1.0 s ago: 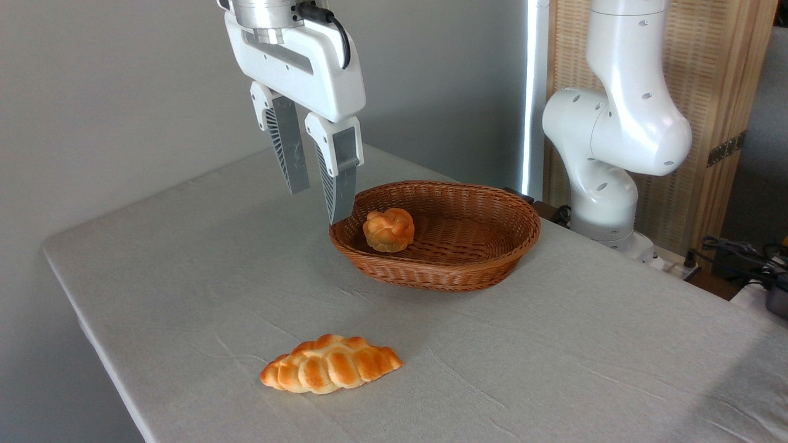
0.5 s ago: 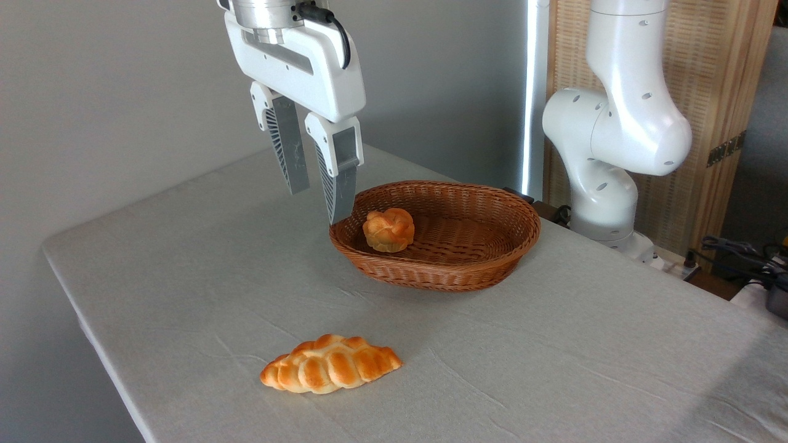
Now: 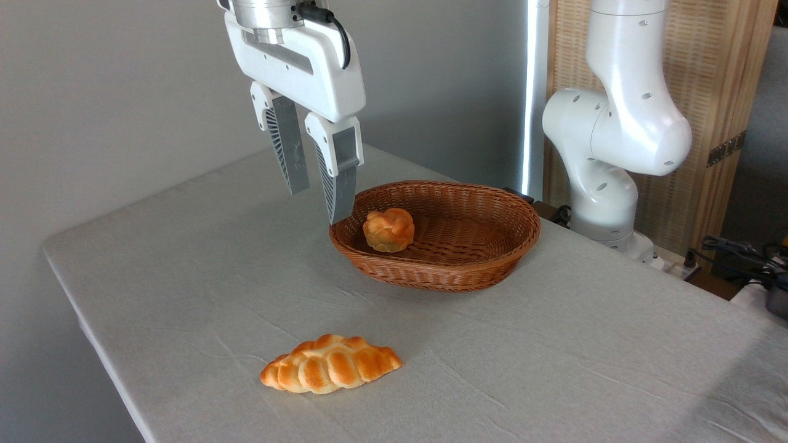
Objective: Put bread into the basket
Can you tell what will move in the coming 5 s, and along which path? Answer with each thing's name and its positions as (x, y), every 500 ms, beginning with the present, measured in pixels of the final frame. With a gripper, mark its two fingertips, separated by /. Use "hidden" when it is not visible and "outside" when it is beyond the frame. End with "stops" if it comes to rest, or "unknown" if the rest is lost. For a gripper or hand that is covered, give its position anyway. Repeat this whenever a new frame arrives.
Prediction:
long braided bread loaf: (330, 364) (330, 364) (330, 364) (330, 364) (330, 364) (330, 364) (330, 364) (330, 357) (330, 358) (330, 359) (358, 307)
robot gripper: (299, 191)/(340, 221) (299, 191)/(339, 221) (299, 191)/(339, 221) (300, 214)/(331, 246) (309, 269)/(321, 304) (318, 319)/(316, 362) (326, 333)/(324, 379) (332, 342)/(330, 386) (331, 348)/(329, 379) (329, 353)/(328, 371) (356, 303)/(359, 313)

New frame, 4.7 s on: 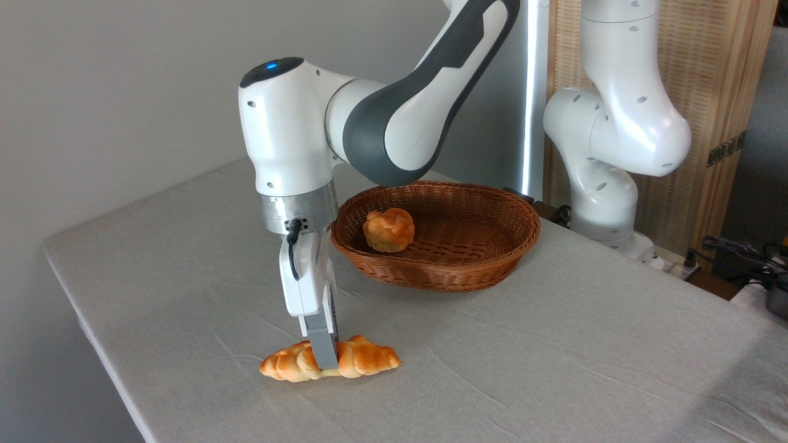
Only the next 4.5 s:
long braided bread loaf: (330, 359) (376, 272) (427, 213) (446, 208) (451, 219) (451, 223) stops
robot gripper: (329, 356)/(327, 368) (375, 268)/(380, 277) (426, 208)/(434, 215) (444, 202)/(453, 209) (432, 202)/(457, 219) (392, 187)/(432, 214) (333, 181)/(379, 211) (288, 192)/(333, 222) (281, 201)/(321, 228) (289, 212)/(334, 236)

